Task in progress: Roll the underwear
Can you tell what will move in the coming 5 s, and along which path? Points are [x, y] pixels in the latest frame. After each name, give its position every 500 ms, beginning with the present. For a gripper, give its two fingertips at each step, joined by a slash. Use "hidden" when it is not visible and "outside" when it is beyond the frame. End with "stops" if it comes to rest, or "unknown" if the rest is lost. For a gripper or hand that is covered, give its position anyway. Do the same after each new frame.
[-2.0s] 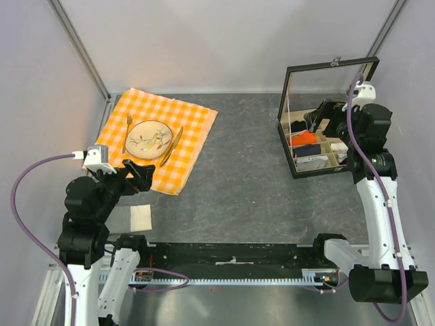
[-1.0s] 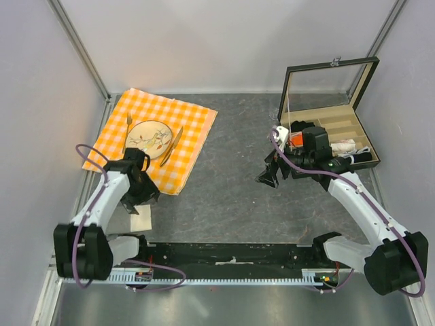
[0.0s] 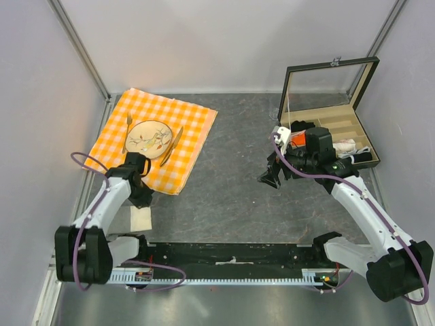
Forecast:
grey underwear with cream waistband: [125, 219] [125, 219] [130, 217] [162, 196] [225, 202] [234, 184] [236, 175] [236, 175] [236, 175] [233, 178] [226, 186]
robot's left gripper: [147, 205]/[147, 205] [142, 213]/[150, 205] [150, 206]/[150, 206] [166, 179]/[166, 179] [228, 178]/[228, 178] [227, 161]/[231, 160] [196, 166]/[206, 165] [191, 187]/[200, 186] [190, 187]/[200, 186] [189, 187]/[199, 186] [182, 185]/[190, 184]
robot's right gripper: [258, 178]/[266, 159] [258, 179]/[267, 160] [258, 179]/[267, 159] [259, 180]/[267, 160] [264, 189]/[267, 165] [265, 191]/[269, 168] [250, 189]/[250, 171] [238, 161]/[242, 152] [238, 166]/[241, 160] [239, 160]/[239, 160] [189, 187]/[189, 185]

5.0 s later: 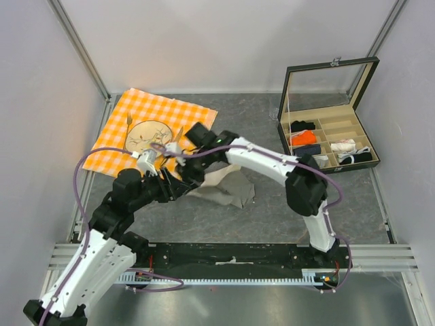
grey underwear with cream waistband: [225, 187] [216, 202] [216, 202] [216, 202] [231, 187] [235, 183] [237, 177] stops
robot's left gripper: [181, 186]/[189, 185] [178, 195]/[187, 192] [182, 204]/[191, 201] [180, 209]/[189, 206] [184, 208]/[193, 204] [190, 186]/[198, 184] [182, 179]/[192, 178] [186, 182]/[196, 181] [207, 150]/[217, 151] [220, 137]/[229, 138] [220, 141]/[228, 142]
robot's right gripper: [185, 191]/[185, 188] [222, 174]/[224, 163] [231, 180]/[230, 169] [230, 175]/[230, 175] [253, 158]/[253, 158] [254, 155]/[254, 155] [226, 139]/[228, 139] [247, 130]/[252, 125] [256, 148]/[262, 143] stops

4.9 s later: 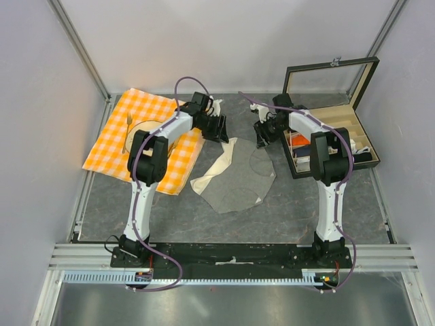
grey underwear with cream waistband: [237, 176] [237, 176] [237, 174] [238, 163] [242, 133] [265, 181] [239, 191] [233, 172] [234, 180] [233, 186] [231, 189]
robot's left gripper: [220, 141]/[228, 142] [223, 143]/[228, 143] [226, 142]/[226, 142] [223, 126]/[223, 126] [226, 123]/[226, 123] [223, 157]/[223, 157] [202, 166]/[202, 166] [201, 147]/[201, 147] [200, 168]/[200, 168] [203, 186]/[203, 186] [202, 194]/[202, 194]
robot's right gripper: [258, 147]/[264, 143] [256, 146]/[260, 143] [256, 145]/[256, 145] [259, 128]/[259, 128] [272, 116]/[272, 116] [279, 129]/[279, 129] [241, 149]/[241, 149] [239, 133]/[239, 133] [240, 164]/[240, 164] [243, 178]/[243, 178] [242, 186]/[242, 186]

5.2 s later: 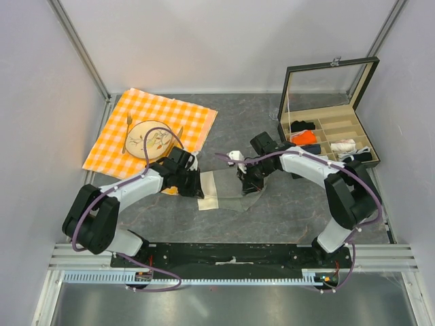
grey underwear with cream waistband: [230, 190] [230, 190] [230, 190] [230, 190] [231, 195] [234, 203] [235, 203] [236, 196] stops
robot's left gripper: [202, 197]/[203, 197] [199, 194]/[204, 194] [201, 194]/[205, 194] [207, 187]/[208, 187] [217, 192]/[217, 192] [215, 209]/[217, 209] [220, 198]/[222, 199] [210, 199]/[214, 200] [201, 198]/[207, 199] [202, 199]/[208, 200] [223, 179]/[233, 182]
robot's right gripper: [242, 193]/[242, 193] [248, 196]/[248, 192] [242, 208]/[239, 199] [244, 214]/[240, 204] [241, 207]/[241, 207] [253, 217]/[253, 217] [245, 203]/[245, 203] [241, 192]/[241, 192] [238, 187]/[238, 187] [236, 181]/[236, 176] [250, 170]/[253, 159]

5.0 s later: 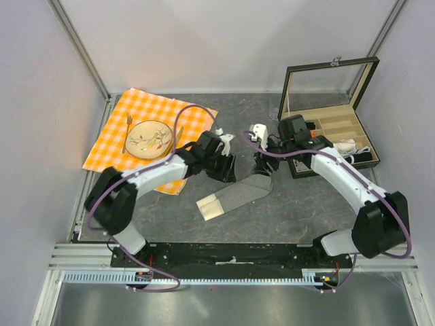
grey underwear with cream waistband: [237, 196] [235, 193] [231, 190] [224, 172] [225, 171] [225, 171] [227, 170] [229, 174] [236, 188] stops
robot's left gripper: [226, 177]/[235, 181] [234, 181]/[240, 185] [234, 184]/[234, 184] [221, 163]/[222, 163] [196, 151]/[206, 150] [161, 163]/[177, 161] [151, 162]/[169, 160] [164, 161]/[180, 167] [209, 188]/[216, 203] [189, 173]/[207, 186] [221, 194]/[228, 212]
robot's right gripper: [252, 171]/[255, 160] [259, 171]/[262, 161] [259, 172]/[262, 161] [255, 183]/[257, 171] [230, 199]/[230, 185] [211, 208]/[214, 193] [217, 199]/[218, 195] [228, 201]/[228, 201] [246, 217]/[246, 217] stops

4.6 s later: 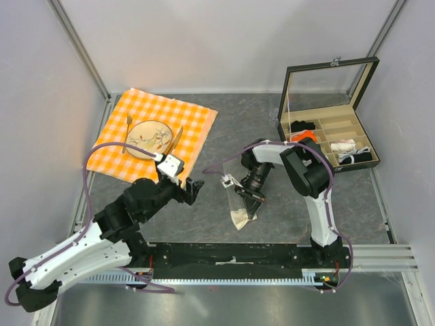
grey underwear with cream waistband: [239, 191] [239, 191] [239, 191] [239, 191] [238, 187] [238, 184] [237, 181] [235, 179] [234, 177] [233, 173] [236, 180]
robot's left gripper: [185, 169]/[203, 181] [230, 209]/[234, 228] [241, 215]/[243, 234] [242, 212]/[244, 224] [242, 214]/[242, 214] [237, 213]/[237, 213] [239, 207]/[239, 207] [238, 205]/[238, 205] [236, 203]/[238, 202] [222, 188]/[225, 188] [223, 205]/[226, 214]
robot's right gripper: [249, 218]/[249, 218] [248, 218]/[248, 218] [248, 217]/[248, 217] [248, 217]/[248, 217] [249, 217]/[248, 216] [257, 198]/[256, 194] [253, 213]/[250, 205] [245, 209]/[241, 200] [244, 206]/[241, 198] [242, 199]/[242, 197] [242, 200]/[242, 200]

